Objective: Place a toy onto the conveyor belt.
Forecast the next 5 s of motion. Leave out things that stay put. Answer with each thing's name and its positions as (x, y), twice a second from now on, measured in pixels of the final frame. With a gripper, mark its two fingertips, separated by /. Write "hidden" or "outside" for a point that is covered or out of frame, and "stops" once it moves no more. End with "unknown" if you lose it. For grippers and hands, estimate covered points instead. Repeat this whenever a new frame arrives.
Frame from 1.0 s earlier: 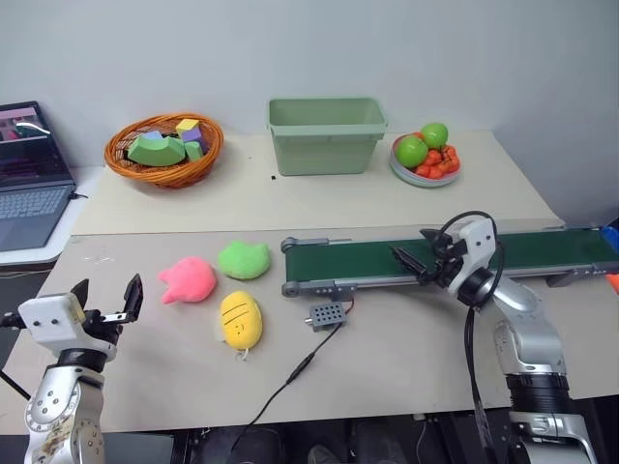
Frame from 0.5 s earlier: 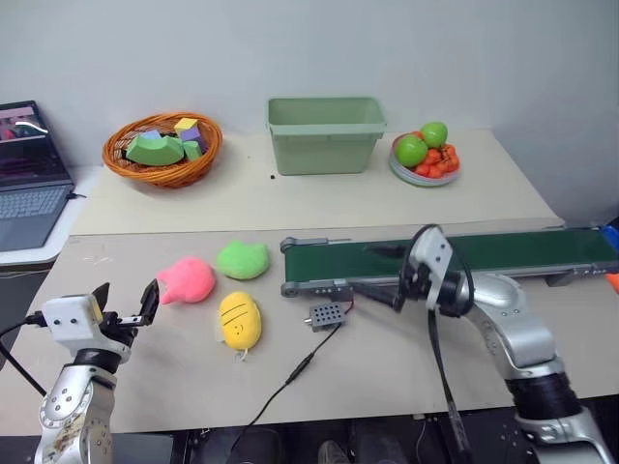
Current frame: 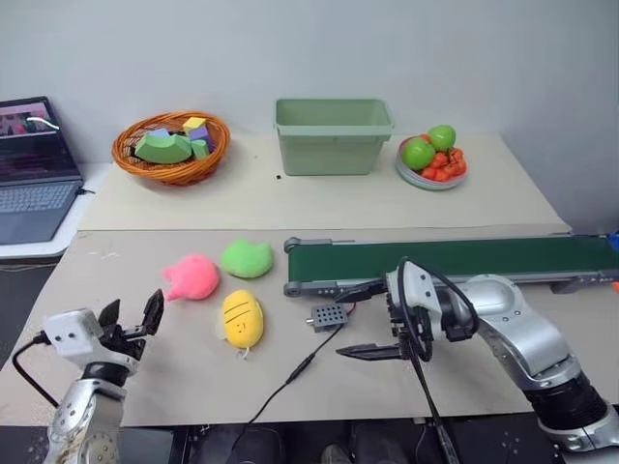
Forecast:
pink plush toy: (192, 277) (192, 276) (197, 274) (204, 271) (209, 272) (203, 270) (210, 183) (301, 247) (325, 252) (342, 251) (378, 248)
left gripper: (119, 300)/(161, 289) (156, 295)/(173, 280) (178, 290)/(184, 275) (188, 285)/(193, 270) (201, 284)/(208, 273) (198, 283)/(202, 275) (203, 184)/(210, 190) (295, 245)/(293, 255) (316, 245)/(311, 264) (310, 235)/(307, 266) (290, 243)/(297, 275)
right gripper: (336, 351)/(335, 299) (335, 345)/(334, 296) (335, 340)/(337, 292) (336, 338)/(339, 290) (336, 334)/(340, 287) (335, 334)/(339, 286) (333, 334)/(339, 287) (331, 329)/(341, 284) (333, 326)/(347, 281) (336, 325)/(350, 280) (338, 324)/(352, 279)

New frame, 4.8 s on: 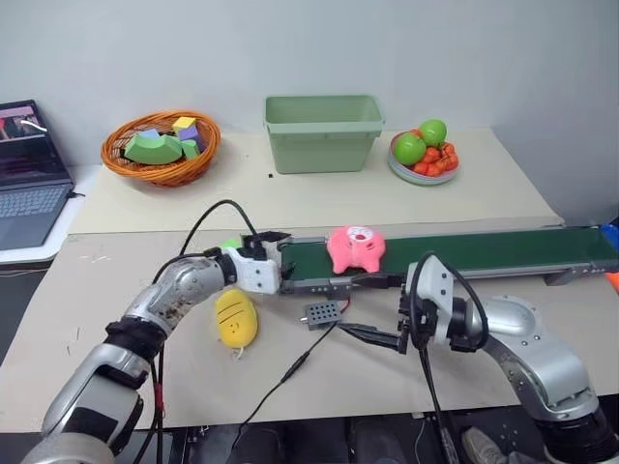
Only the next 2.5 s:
pink plush toy: (355, 249) (412, 246) (462, 244) (510, 241) (558, 238) (586, 237)
left gripper: (291, 235)/(295, 267) (289, 256)/(301, 287) (270, 249)/(283, 281) (269, 252)/(283, 284) stops
right gripper: (337, 325)/(350, 279) (340, 323)/(355, 278) (350, 320)/(365, 278) (351, 315)/(365, 275) (353, 310)/(365, 271) (352, 306)/(366, 269)

